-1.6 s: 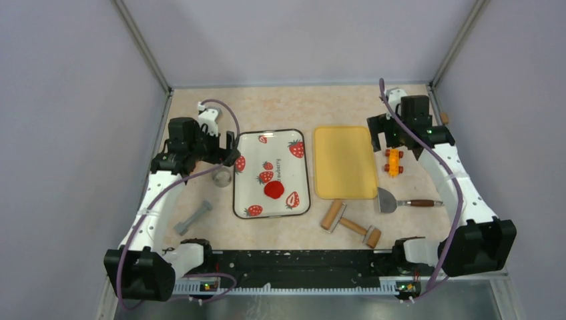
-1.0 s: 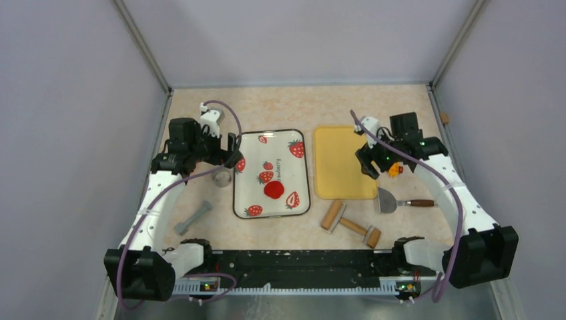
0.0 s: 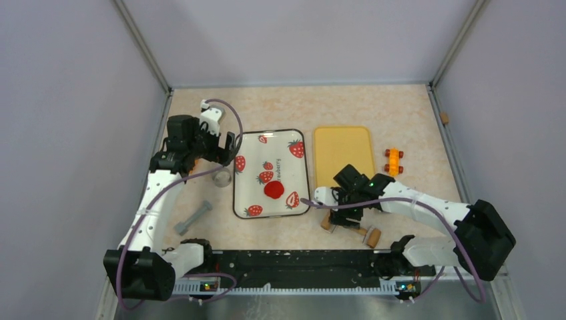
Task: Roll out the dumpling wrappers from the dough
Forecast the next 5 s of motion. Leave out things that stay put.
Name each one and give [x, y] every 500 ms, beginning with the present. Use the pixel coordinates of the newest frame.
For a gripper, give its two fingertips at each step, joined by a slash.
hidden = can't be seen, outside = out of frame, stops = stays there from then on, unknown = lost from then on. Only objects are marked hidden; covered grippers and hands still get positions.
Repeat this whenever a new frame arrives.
wooden double-ended roller: [350, 225] [353, 219] [354, 211] [342, 192] [319, 160] [310, 152] [302, 147] [296, 136] [303, 134] [317, 140] [319, 159]
robot's left gripper: [212, 142]/[235, 152] [211, 141]/[234, 151] [219, 142]/[240, 155] [248, 151]/[264, 163] [275, 137]/[288, 140] [298, 142]/[306, 141] [297, 138]/[299, 137] [291, 133]/[291, 132] [294, 126]/[294, 124] [288, 131]/[292, 131] [301, 136]/[306, 158]
robot's right gripper: [345, 225]/[346, 207] [352, 217]/[353, 199] [354, 213]/[353, 210] [340, 185]/[340, 181] [319, 155]/[320, 152] [307, 148]/[308, 144] [308, 160]/[318, 137] [318, 147]/[328, 143] [313, 140]/[316, 140] [325, 143]/[328, 143] [330, 161]/[332, 161]

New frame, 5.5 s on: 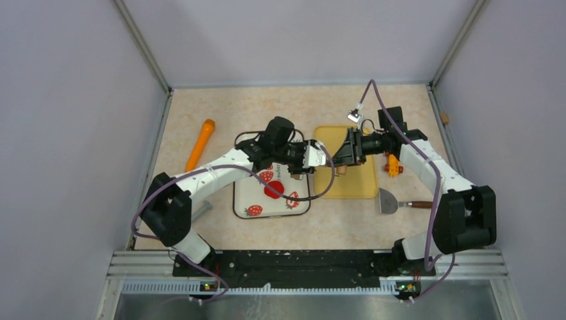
wooden double-ended roller: [317, 164] [317, 164] [314, 165] [307, 167] [300, 167] [294, 170] [289, 174] [282, 180] [282, 178] [287, 170] [288, 170]
robot's left gripper: [316, 157]/[316, 170] [315, 162]/[315, 168] [309, 166]/[311, 171] [297, 175]/[299, 180] [289, 173]/[292, 177] [285, 173]/[289, 176] [280, 176]/[285, 179] [273, 184]/[278, 186] [271, 179]/[276, 181] [278, 174]/[283, 177] [284, 171]/[289, 174]
robot's right gripper: [328, 164]/[331, 165] [327, 157]/[335, 160] [318, 161]/[321, 163] [305, 167]/[309, 168] [296, 163]/[300, 164] [290, 162]/[294, 162] [284, 165]/[288, 165] [277, 172]/[281, 171] [274, 165]/[278, 164] [281, 162]/[285, 160] [284, 160]/[289, 157]

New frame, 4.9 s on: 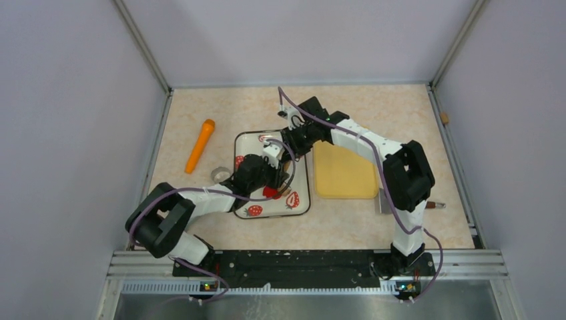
wooden double-ended roller: [287, 171] [290, 165] [293, 161] [285, 172] [287, 168] [287, 164] [284, 170] [281, 174] [281, 173] [295, 153] [314, 140]
robot's left gripper: [283, 172]/[288, 175] [288, 166]/[293, 169] [288, 164]/[293, 168] [278, 176]/[283, 179] [286, 170]/[290, 173] [283, 167]/[288, 170] [278, 173]/[283, 176] [274, 179]/[279, 181] [271, 180]/[278, 184] [247, 159]/[264, 168] [239, 154]/[253, 155]
robot's right gripper: [284, 161]/[288, 158] [288, 156]/[292, 153] [288, 154]/[292, 151] [278, 164]/[282, 161] [282, 158]/[287, 154] [280, 155]/[284, 152] [277, 160]/[281, 158] [273, 165]/[277, 162] [273, 166]/[277, 163] [287, 147]/[291, 145] [316, 128]/[321, 126]

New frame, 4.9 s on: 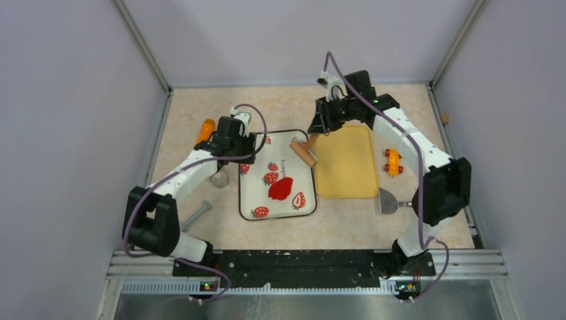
wooden double-ended roller: [312, 140] [326, 144] [324, 150] [309, 150] [302, 150] [302, 152] [303, 158] [301, 162] [297, 163] [293, 165] [289, 167]
strawberry-print tray: [277, 175] [277, 174] [275, 163] stops
red dough: [280, 189] [280, 188] [279, 177] stops
robot's left gripper: [239, 156]/[254, 158] [238, 156]/[245, 155] [246, 139]/[246, 139] [239, 139]/[253, 142] [293, 148]/[300, 159] [297, 150]/[299, 154] [298, 155]/[300, 160] [295, 161]/[298, 166] [291, 166]/[294, 170] [287, 167]/[291, 170] [283, 168]/[287, 172]
robot's right gripper: [309, 131]/[313, 129] [324, 137]/[329, 135] [319, 142]/[324, 140] [305, 139]/[309, 139] [297, 138]/[301, 139] [298, 140]/[302, 141] [303, 152]/[307, 152] [299, 156]/[303, 157] [295, 161]/[300, 161] [291, 160]/[296, 160] [287, 162]/[291, 161]

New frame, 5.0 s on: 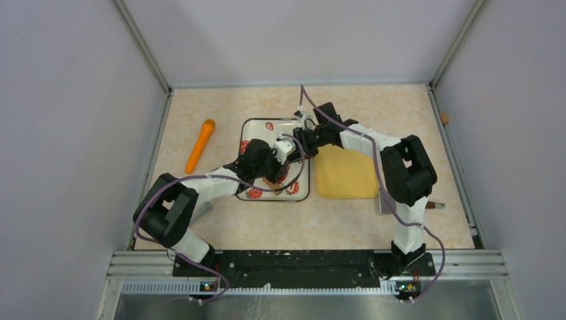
wooden double-ended roller: [288, 167] [278, 170] [284, 154] [287, 157] [286, 156] [285, 162] [280, 168] [275, 168] [278, 165] stops
strawberry-print tray: [274, 159] [273, 162] [273, 162] [273, 162] [272, 164] [272, 164] [272, 164] [272, 164] [272, 166] [271, 168] [268, 173]
red dough: [278, 174] [277, 176] [277, 176] [276, 177] [275, 179] [275, 179] [275, 179] [275, 179] [274, 181] [273, 184] [272, 188]
robot's left gripper: [283, 168]/[286, 172] [274, 171]/[278, 174] [280, 156]/[284, 159] [280, 161]/[284, 164] [280, 155]/[284, 158] [279, 167]/[283, 170] [276, 169]/[280, 171] [268, 179]/[273, 181] [276, 163]/[280, 166] [277, 168]/[282, 170] [273, 174]/[278, 175]
robot's right gripper: [287, 162]/[291, 161] [276, 161]/[280, 160] [281, 147]/[285, 146] [282, 152]/[286, 150] [281, 146]/[285, 145] [280, 157]/[284, 155] [276, 158]/[280, 157] [269, 167]/[272, 165] [275, 153]/[279, 151] [277, 157]/[281, 155] [272, 163]/[276, 160]

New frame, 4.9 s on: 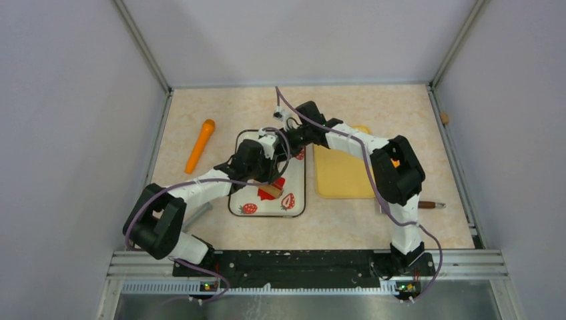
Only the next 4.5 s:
wooden double-ended roller: [279, 169] [286, 160] [308, 147] [328, 154] [328, 155] [320, 143] [312, 145] [311, 147] [310, 151] [310, 159]
red dough: [272, 188] [272, 189] [272, 189] [272, 189] [278, 180] [284, 180] stops
metal ring cutter: hidden hidden [218, 178] [218, 178] [218, 178] [214, 191] stops
robot's left gripper: [273, 174]/[278, 175] [259, 167]/[273, 174] [234, 147]/[246, 148] [236, 152]/[240, 152] [225, 158]/[225, 158] [223, 177]/[233, 168] [273, 146]/[283, 158] [306, 144]/[310, 156] [310, 151]/[311, 157] [310, 162]/[311, 167]
robot's right gripper: [273, 163]/[276, 160] [277, 158]/[281, 156] [302, 134]/[306, 131] [326, 151]/[331, 147] [324, 148]/[329, 145] [316, 136]/[321, 135] [311, 133]/[316, 135] [308, 134]/[312, 136] [311, 147]/[317, 149] [313, 159]/[318, 160]

